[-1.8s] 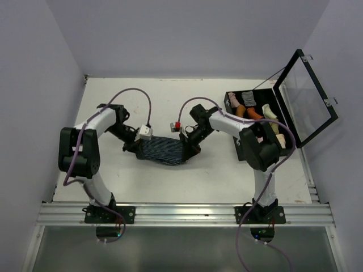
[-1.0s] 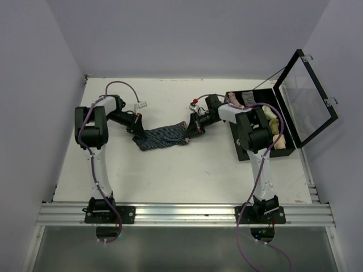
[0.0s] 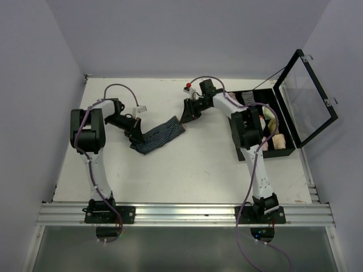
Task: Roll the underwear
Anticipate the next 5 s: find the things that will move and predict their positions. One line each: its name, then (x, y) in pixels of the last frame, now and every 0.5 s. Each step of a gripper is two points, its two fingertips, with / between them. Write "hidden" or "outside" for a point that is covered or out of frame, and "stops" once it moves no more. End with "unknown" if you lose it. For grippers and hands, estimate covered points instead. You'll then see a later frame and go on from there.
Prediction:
dark striped underwear: (158, 135) (155, 135) (153, 129) (153, 129) (155, 131) (155, 131) (155, 131) (155, 131) (155, 131) (159, 129) (163, 130)
robot's left gripper: (144, 142)/(144, 142) (140, 140)/(141, 140) (138, 118)/(141, 122) (140, 93)/(150, 105) (124, 115)/(133, 119) (129, 140)/(137, 142) (133, 141)/(140, 141) (134, 143)/(140, 141) (138, 143)/(139, 143) (145, 141)/(145, 141) (151, 141)/(152, 141)
robot's right gripper: (181, 122)/(183, 122) (174, 109)/(176, 108) (171, 132)/(171, 131) (163, 147)/(164, 147) (163, 130)/(165, 130) (163, 148)/(164, 147) (163, 149)/(164, 148) (164, 150)/(165, 150) (166, 150)/(168, 150) (165, 146)/(167, 147) (165, 147)/(167, 148)

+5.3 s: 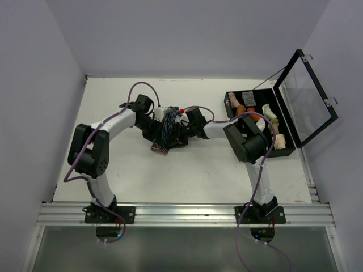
dark striped underwear: (166, 130) (167, 131) (167, 133) (164, 137) (161, 141) (161, 142) (161, 142) (161, 142) (161, 142) (160, 143) (159, 145)
robot's left gripper: (161, 145)/(162, 145) (167, 149)/(167, 149) (166, 152)/(167, 152) (153, 160)/(156, 162) (152, 161)/(155, 163) (152, 161)/(155, 163) (152, 161)/(155, 163) (152, 162)/(156, 164) stops
robot's right gripper: (165, 147)/(167, 148) (166, 147)/(168, 148) (179, 128)/(181, 128) (173, 117)/(176, 118) (168, 124)/(171, 126) (166, 124)/(167, 125) (167, 121)/(167, 121) (168, 123)/(170, 124) (170, 127)/(175, 129) (167, 125)/(171, 127) (166, 125)/(171, 127)

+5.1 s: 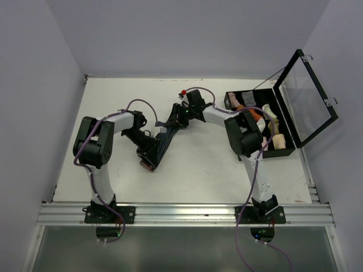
robot's right gripper: (165, 126)/(170, 128) (165, 128)/(165, 128) (164, 125)/(166, 126) (164, 127)/(164, 127) (155, 133)/(157, 134) (158, 132)/(161, 133) (165, 122)/(167, 123) (160, 135)/(164, 136) (165, 139)/(167, 139) (170, 130)/(173, 131) (165, 130)/(167, 131)

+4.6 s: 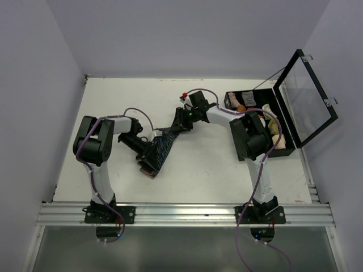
robot's left gripper: (154, 171)/(158, 170) (154, 171)/(158, 170) (154, 171)/(159, 170) (154, 171)/(159, 170) (154, 171)/(159, 170) (154, 171)/(159, 170) (154, 171)/(158, 170) (155, 162)/(160, 165) (149, 143)/(152, 148) (146, 160)/(148, 163) (147, 164)/(148, 166)
robot's right gripper: (169, 132)/(173, 133) (163, 130)/(165, 130) (162, 134)/(166, 135) (163, 134)/(166, 135) (165, 131)/(165, 131) (170, 132)/(170, 132) (173, 136)/(173, 136) (171, 133)/(171, 133) (169, 123)/(172, 122) (153, 129)/(155, 129) (157, 130)/(159, 130)

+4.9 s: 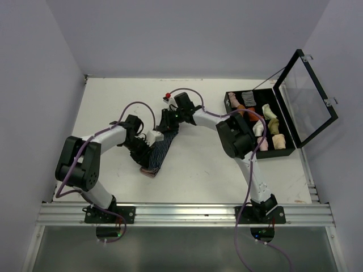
dark striped underwear: (159, 150) (158, 146) (158, 144) (157, 143) (157, 138) stops
robot's left gripper: (146, 165)/(148, 167) (150, 150)/(155, 155) (131, 96)/(146, 103) (139, 121)/(148, 127) (140, 123)/(149, 129) (140, 122)/(149, 128) (138, 125)/(146, 133) (138, 130)/(145, 139) (148, 151)/(150, 163) (156, 155)/(154, 168) (157, 159)/(156, 165)
robot's right gripper: (158, 132)/(160, 132) (151, 124)/(154, 124) (155, 116)/(157, 115) (157, 140)/(159, 141) (154, 131)/(156, 132) (150, 156)/(152, 157) (147, 144)/(149, 145) (146, 141)/(149, 143) (150, 135)/(152, 136) (157, 157)/(159, 158) (158, 157)/(159, 158)

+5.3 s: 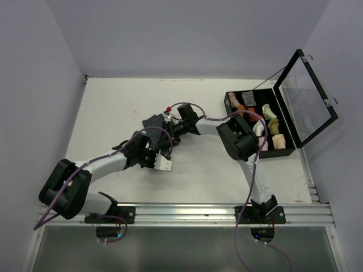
robot's left gripper: (158, 161)/(158, 161) (160, 161)/(160, 161) (160, 159)/(160, 159) (160, 159)/(160, 159) (159, 162)/(159, 162) (148, 147)/(149, 148) (132, 146)/(135, 153) (150, 159)/(150, 168) (156, 158)/(156, 167) (159, 163)/(159, 163) (159, 162)/(159, 162)
robot's right gripper: (157, 147)/(161, 148) (175, 109)/(184, 100) (178, 135)/(180, 121) (168, 168)/(164, 154) (164, 167)/(162, 160) (159, 162)/(159, 161) (158, 161)/(158, 160) (157, 163)/(158, 163) (157, 163)/(158, 163) (162, 160)/(164, 161) (187, 137)/(190, 134)

